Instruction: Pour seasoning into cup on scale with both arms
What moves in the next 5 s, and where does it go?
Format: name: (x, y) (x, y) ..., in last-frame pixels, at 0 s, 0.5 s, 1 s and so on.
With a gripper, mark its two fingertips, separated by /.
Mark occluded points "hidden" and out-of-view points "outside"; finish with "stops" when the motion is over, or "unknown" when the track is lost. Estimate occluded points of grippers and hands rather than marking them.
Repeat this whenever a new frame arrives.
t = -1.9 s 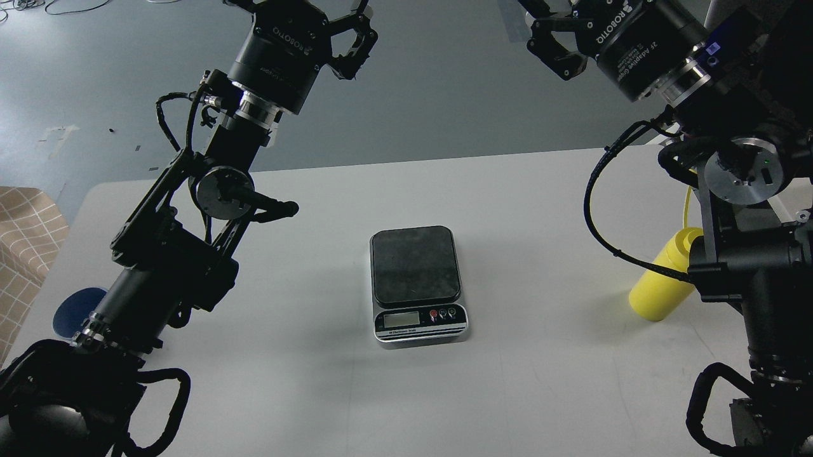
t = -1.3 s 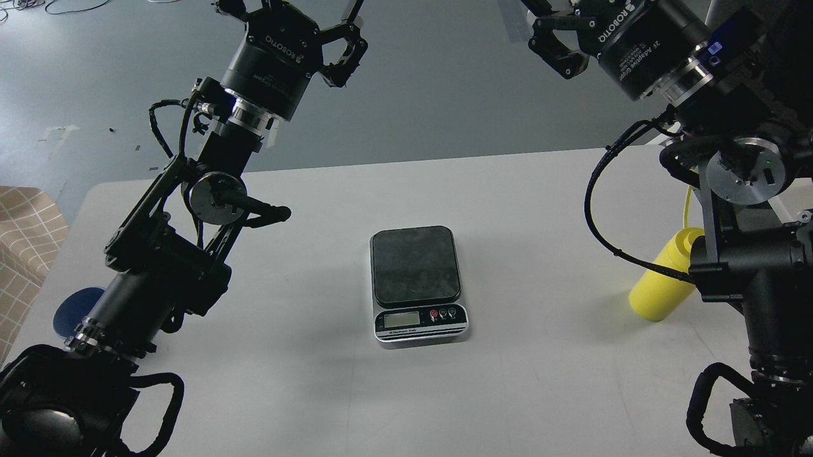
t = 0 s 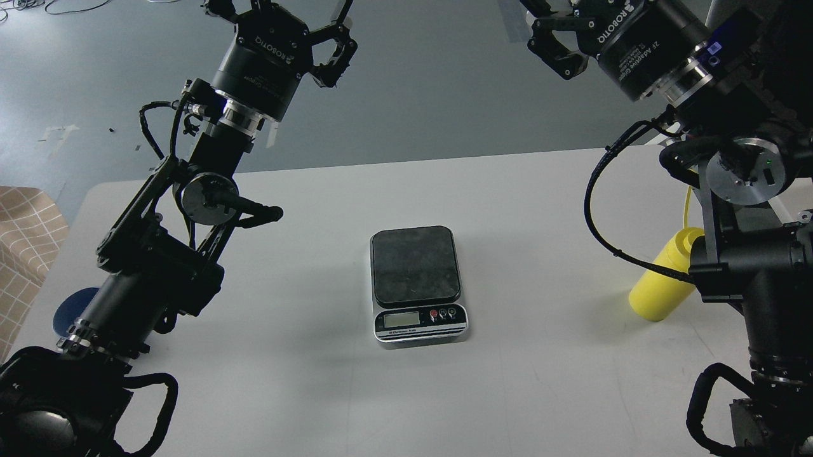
robot's left gripper: outside outside outside outside outside outside outside outside outside (63, 152)/(23, 163) (51, 236)/(3, 243)
robot's right gripper: outside outside outside outside outside outside outside outside/(526, 3) outside/(533, 11) outside/(543, 34) outside/(557, 28)

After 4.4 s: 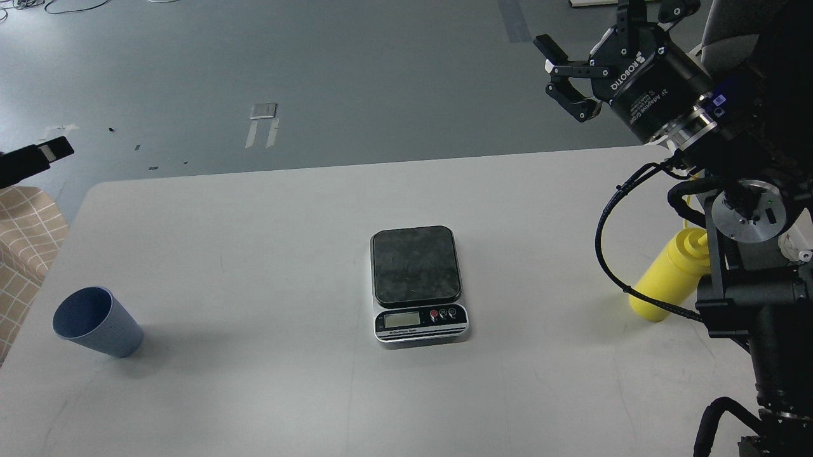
blue cup: (99, 322) (99, 322) (99, 322) (99, 322) (99, 322) (100, 322) (104, 321) (109, 322) (121, 284) (190, 234) (337, 213)
robot's left gripper: (67, 136)/(31, 149) (53, 230)/(6, 237) (52, 295)/outside (68, 297)/(17, 298) (92, 300)/(45, 302) (98, 307)/(62, 305) (87, 303)/(73, 302) (84, 305)/(81, 305) (83, 300)/(83, 300) (176, 207)/(176, 207) (341, 185)/(341, 185)
robot's right gripper: outside/(542, 34) outside/(556, 29) outside/(563, 27) outside/(562, 34) outside/(568, 33) outside/(569, 33) outside/(570, 37) outside/(569, 40) outside/(569, 49) outside/(570, 55) outside/(575, 58)

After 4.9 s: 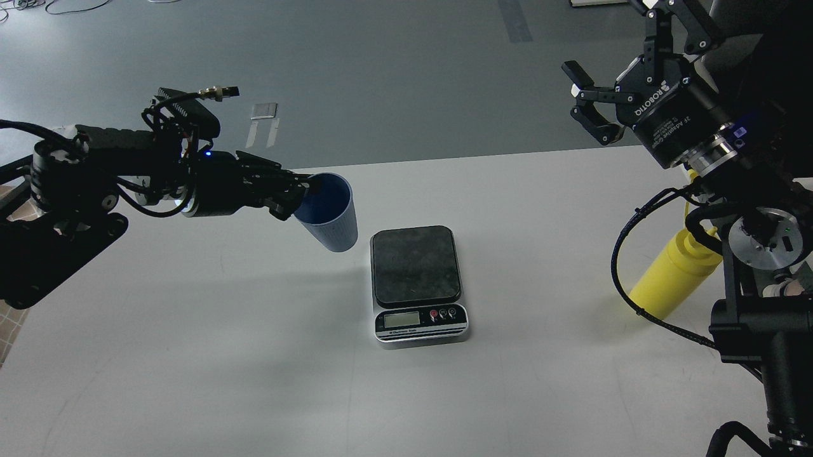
blue cup: (327, 212) (389, 218) (396, 233) (405, 236) (415, 237) (423, 237) (419, 234) stops
robot's left gripper: (319, 185)/(319, 185) (381, 189)/(381, 189) (388, 210)/(388, 210) (409, 214)/(409, 214) (409, 212)/(402, 206) (434, 218)/(410, 199) (434, 215)/(404, 194) (349, 46)/(324, 67) outside outside outside/(315, 15)
robot's right gripper: outside/(572, 59) outside/(576, 60) outside/(576, 63) outside/(577, 66) outside/(577, 67) outside/(577, 67) (638, 0)/(579, 69) (639, 4)/(580, 71) (631, 9)/(574, 77) outside/(643, 17) outside/(786, 110)

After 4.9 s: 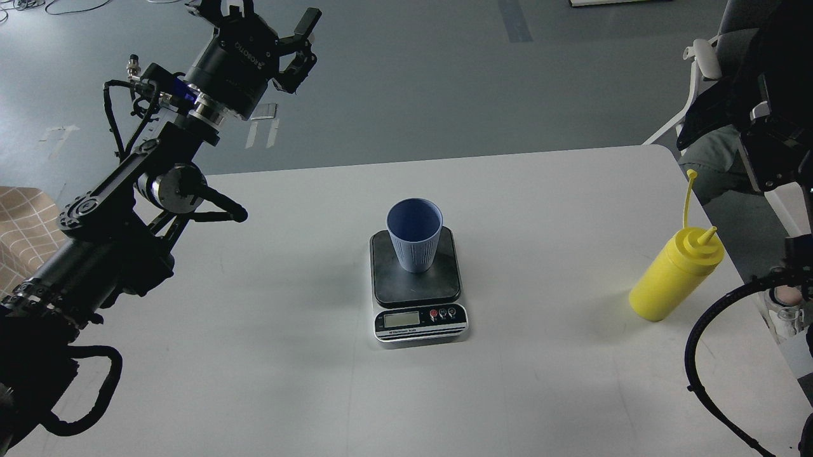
yellow squeeze bottle: (676, 273) (676, 273) (676, 273) (676, 273) (676, 272) (677, 271) (678, 266) (688, 258) (684, 205) (563, 72) (472, 117)
robot's left gripper: outside/(314, 11) outside/(319, 33) outside/(318, 34) outside/(318, 38) outside/(314, 41) outside/(312, 48) outside/(307, 51) (268, 8)/(311, 62) (258, 2)/(303, 55) outside/(288, 28) outside/(274, 28)
robot's right gripper: outside/(782, 85) outside/(734, 182) (749, 219)/(671, 239) (745, 245)/(671, 262) (742, 277)/(673, 289) (738, 268)/(670, 280) (712, 243)/(650, 256) (689, 232)/(684, 233) (678, 182)/(678, 182) (534, 57)/(534, 57) (430, 131)/(430, 131)

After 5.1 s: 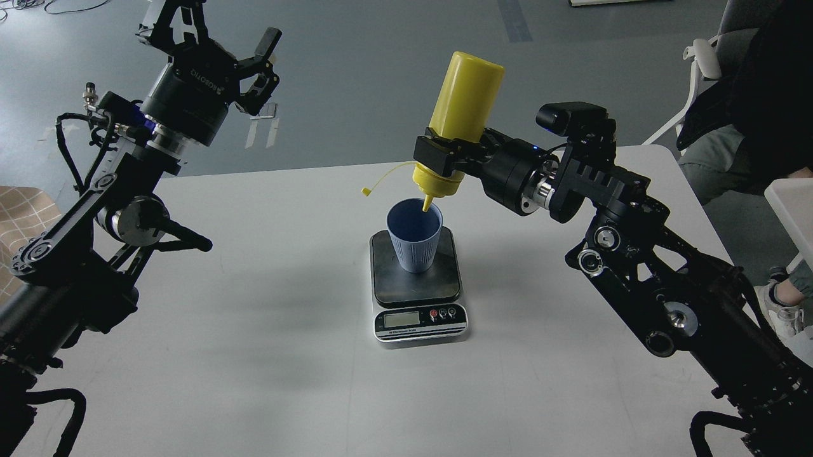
yellow squeeze bottle: (457, 126) (462, 129) (452, 142) (516, 92) (580, 79) (673, 223) (682, 231) (685, 253) (687, 272) (689, 281) (689, 281)
robot's left gripper: outside/(272, 27) outside/(272, 27) outside/(268, 23) outside/(266, 25) outside/(272, 31) outside/(254, 35) outside/(264, 41) outside/(266, 43) outside/(261, 40) outside/(265, 46) outside/(260, 40)
robot's right gripper: (429, 130)/(429, 130) (435, 134)/(435, 134) (423, 147)/(423, 147) (474, 88)/(474, 88) (557, 53)/(555, 55) (661, 196)/(655, 198) (677, 204)/(655, 211) (690, 237)/(641, 248) (718, 262)/(656, 274) (812, 322)/(738, 330) outside

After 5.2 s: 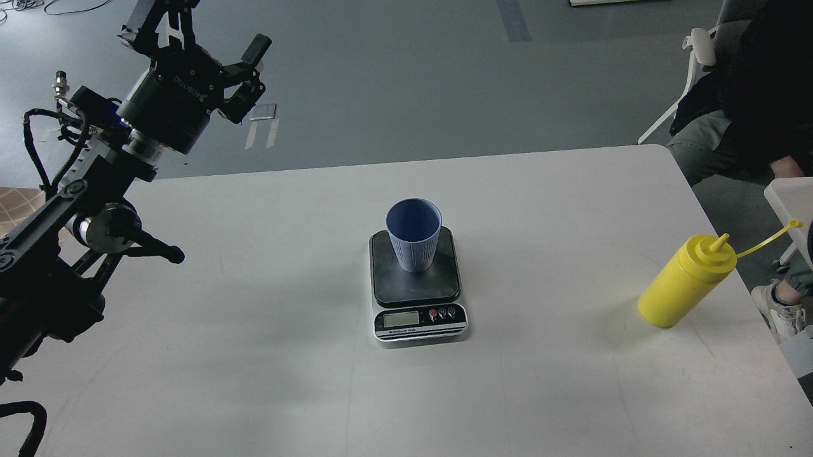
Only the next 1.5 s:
robot's left gripper: outside/(261, 35) outside outside outside/(357, 12)
robot's right gripper: outside outside outside outside/(510, 52)

